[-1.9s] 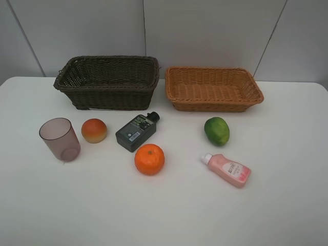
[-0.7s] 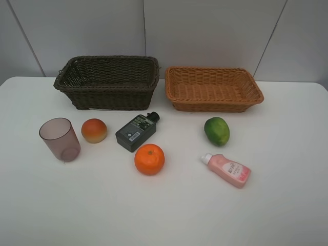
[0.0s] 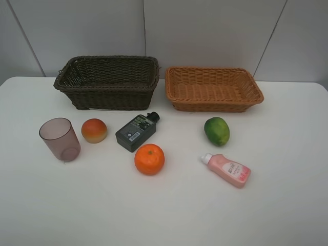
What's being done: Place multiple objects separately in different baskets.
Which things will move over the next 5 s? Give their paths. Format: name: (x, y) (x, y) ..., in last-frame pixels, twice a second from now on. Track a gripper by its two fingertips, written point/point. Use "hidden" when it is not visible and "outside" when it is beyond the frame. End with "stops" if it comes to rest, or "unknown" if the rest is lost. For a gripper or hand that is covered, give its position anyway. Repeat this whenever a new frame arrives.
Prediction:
gripper: outside outside outside outside (245, 93)/(283, 91) (230, 107)/(264, 104) (209, 126)/(239, 121) (206, 132)/(236, 125) (203, 137)/(232, 128) (204, 144)/(230, 135) (208, 143)/(229, 134)

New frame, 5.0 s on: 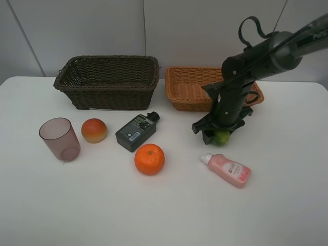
green mango: (218, 131) (218, 131) (220, 128) (228, 113) (234, 84) (233, 55) (232, 67) (231, 80) (231, 85) stops
gripper: (208, 143)/(229, 134) (208, 143)/(229, 134) (209, 140)/(231, 131) (215, 124)/(240, 115) (218, 93)/(247, 84) (220, 64)/(246, 55) (220, 73)/(244, 66) (221, 82)/(242, 76) (222, 86)/(243, 80) (222, 84)/(248, 77) (212, 80)/(240, 69)

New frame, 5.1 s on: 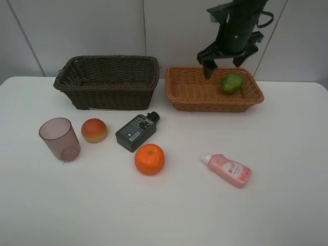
gripper: (208, 78)/(237, 66) (172, 105)/(200, 86) (136, 131)/(162, 106) (137, 146)/(161, 120) (137, 161)/(161, 135) (137, 169)/(160, 144) (139, 170)/(160, 144) (140, 170)/(160, 145) (141, 172)/(161, 147) (142, 177)/(162, 151) (142, 176)/(161, 152)

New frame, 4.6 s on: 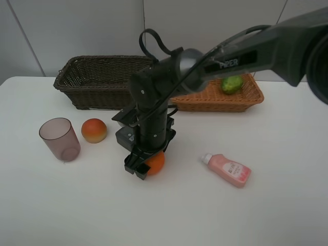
orange: (150, 159) (150, 158) (151, 158) (152, 154) (163, 136) (180, 109) (214, 75) (210, 79) (207, 84) (204, 88) (195, 83)
gripper: (142, 178)/(162, 152) (142, 176)/(160, 153) (142, 175)/(159, 153) (143, 171)/(161, 149) (152, 152)/(172, 131) (167, 124)/(189, 104) (199, 83)/(222, 69) (198, 84)/(221, 70) (196, 85)/(220, 72) stops

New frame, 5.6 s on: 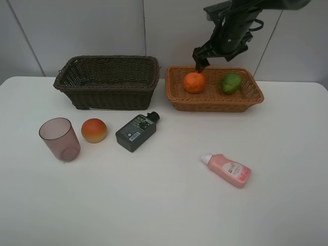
gripper: (199, 72)/(228, 60) (210, 65)/(241, 52) (223, 83)/(256, 70) (233, 112)/(265, 94) (227, 147)/(255, 124) (222, 165)/(246, 141) (219, 175)/(241, 149) (219, 178)/(240, 152) (219, 180)/(239, 156) (219, 180)/(236, 159) (222, 178)/(234, 162)

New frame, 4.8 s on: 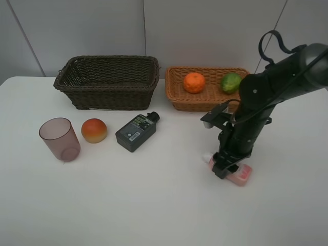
pink bottle with white cap: (229, 169) (230, 168) (231, 166) (229, 153) (217, 123) (189, 69) (151, 48) (127, 33) (128, 47) (129, 63) (127, 80)
gripper: (222, 178)/(234, 162) (222, 177)/(234, 162) (223, 175)/(235, 159) (220, 162)/(233, 146) (208, 131)/(221, 116) (179, 77)/(192, 63) (140, 54)/(152, 43) (111, 37)/(123, 34) (111, 53)/(123, 49) (113, 63)/(122, 55) (113, 65)/(116, 49)

